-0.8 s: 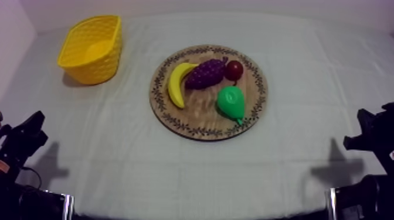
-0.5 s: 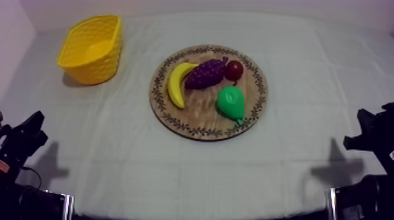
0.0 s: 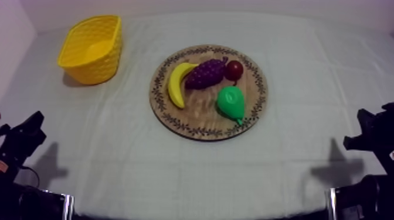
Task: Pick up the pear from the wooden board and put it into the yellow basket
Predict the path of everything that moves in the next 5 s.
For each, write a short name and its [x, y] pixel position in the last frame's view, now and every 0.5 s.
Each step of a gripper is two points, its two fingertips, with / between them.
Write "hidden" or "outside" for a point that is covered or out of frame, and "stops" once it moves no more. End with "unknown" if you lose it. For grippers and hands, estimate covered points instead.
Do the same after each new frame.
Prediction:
green toy pear: [231, 103] [231, 103] [231, 103] [231, 103] [231, 103] [231, 103] [231, 103] [231, 103] [231, 103] [229, 104] [229, 81]
robot's left gripper: [41, 116]/[41, 116] [20, 81]/[20, 81] [50, 31]/[50, 31] [160, 29]/[160, 29] [216, 88]/[227, 87] [211, 94]/[256, 94] [203, 91]/[244, 92] [209, 94]/[244, 99] [212, 92]/[245, 98] [209, 96]/[239, 103] [216, 78]/[247, 86]

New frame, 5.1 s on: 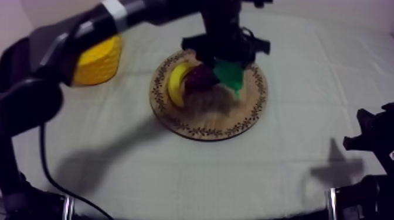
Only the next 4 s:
green toy pear: [229, 75] [132, 25] [99, 32] [84, 44] [94, 53] [94, 53] [89, 59] stops
robot's left gripper: [209, 67]/[240, 73] [116, 32]/[146, 28] [65, 44]/[91, 36] [75, 51]/[98, 44] [84, 60]/[107, 52] [85, 44]/[96, 40] [63, 47]/[63, 47] [31, 101]/[31, 101] [38, 120]/[38, 120]

